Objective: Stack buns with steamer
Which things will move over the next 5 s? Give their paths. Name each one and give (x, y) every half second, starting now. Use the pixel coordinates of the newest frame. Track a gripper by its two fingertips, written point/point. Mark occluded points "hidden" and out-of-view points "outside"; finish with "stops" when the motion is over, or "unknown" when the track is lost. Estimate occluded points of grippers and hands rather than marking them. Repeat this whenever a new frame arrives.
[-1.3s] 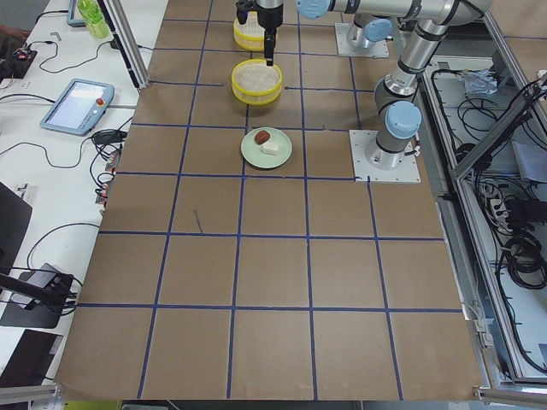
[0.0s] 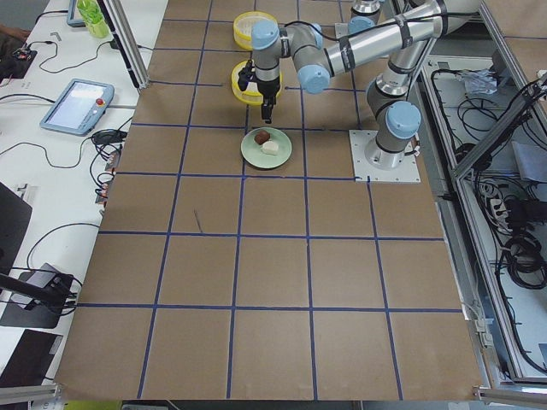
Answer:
white bun: (270, 148) (270, 148) (270, 147) (265, 131) (255, 104) (245, 77) hidden hidden hidden hidden hidden
brown bun: (262, 137) (262, 137) (262, 137) (262, 137) (262, 137) (262, 137) (262, 137) (262, 137) (260, 135) (255, 122) (249, 107)
yellow steamer basket: (256, 31) (256, 31) (256, 31) (255, 28) (255, 24) (254, 20) (255, 34) (256, 51) (257, 64) stops
right gripper: (267, 123)/(268, 116) (265, 145)/(267, 137) (266, 149)/(268, 142) (264, 131)/(265, 126) (258, 106)/(259, 100) (253, 80)/(253, 74) (256, 99)/(256, 93) (259, 122)/(261, 116) (262, 138)/(264, 132) (258, 124)/(260, 118) (254, 108)/(255, 103)
left gripper: outside (258, 15)/(258, 10) (258, 17)/(258, 13) (257, 16)/(257, 13) (256, 12)/(256, 8) (256, 7)/(256, 4) (257, 21)/(257, 18) (258, 38)/(258, 34) (259, 51)/(259, 47) stops

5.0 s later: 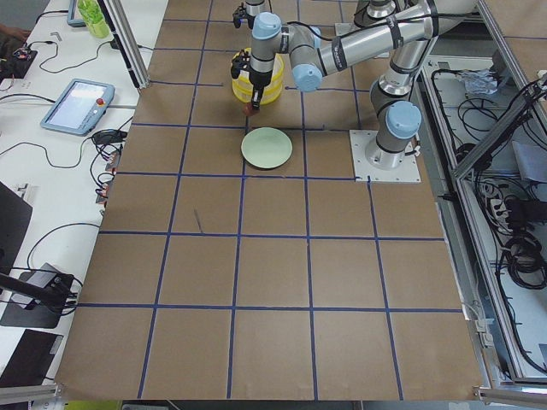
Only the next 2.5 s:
brown bun: (250, 109) (245, 72) (252, 63) (260, 56) stops
right gripper: (255, 110)/(256, 105) (250, 73)/(252, 68) (250, 67)/(252, 61) (250, 63)/(252, 56) (254, 59)/(256, 52) (257, 56)/(259, 50)

